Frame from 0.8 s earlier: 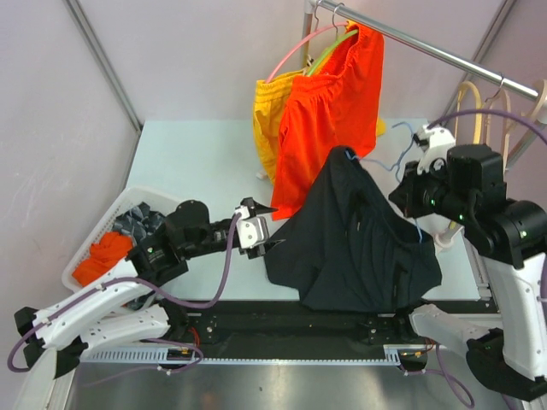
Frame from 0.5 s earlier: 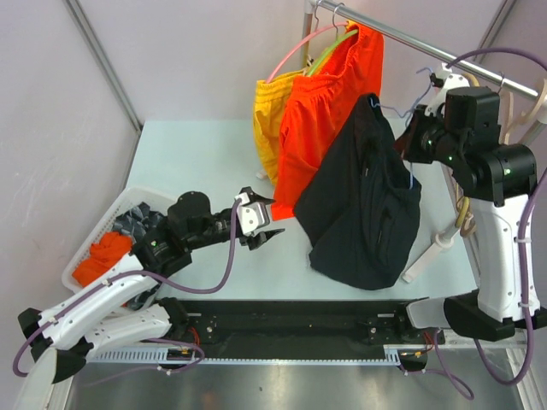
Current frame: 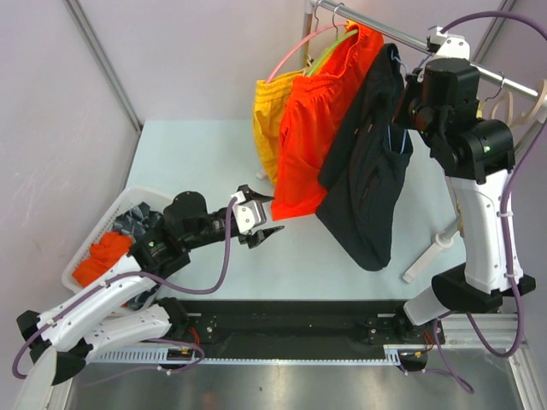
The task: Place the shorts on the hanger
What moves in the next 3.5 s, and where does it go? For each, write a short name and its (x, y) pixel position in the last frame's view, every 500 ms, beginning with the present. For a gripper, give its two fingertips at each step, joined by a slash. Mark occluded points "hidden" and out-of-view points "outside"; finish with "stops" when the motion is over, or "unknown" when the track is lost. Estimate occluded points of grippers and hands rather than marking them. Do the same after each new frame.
black shorts: (366, 161) (363, 162) (354, 156) (347, 146) (344, 141) stops
blue wire hanger: (404, 94) (386, 84) (366, 75) (349, 68) stops
robot's left gripper: (275, 199)/(284, 225) (272, 198)/(281, 224) (259, 189)/(270, 213) (245, 184)/(259, 206) (233, 181)/(250, 202) (212, 163)/(236, 182) (200, 171)/(222, 186) (186, 221)/(209, 239)
robot's right gripper: (401, 104)/(401, 104) (387, 100)/(387, 100) (364, 91)/(364, 91) (340, 76)/(340, 76) (320, 75)/(338, 80) (328, 94)/(364, 90) (332, 194)/(354, 167) (337, 243)/(351, 213)

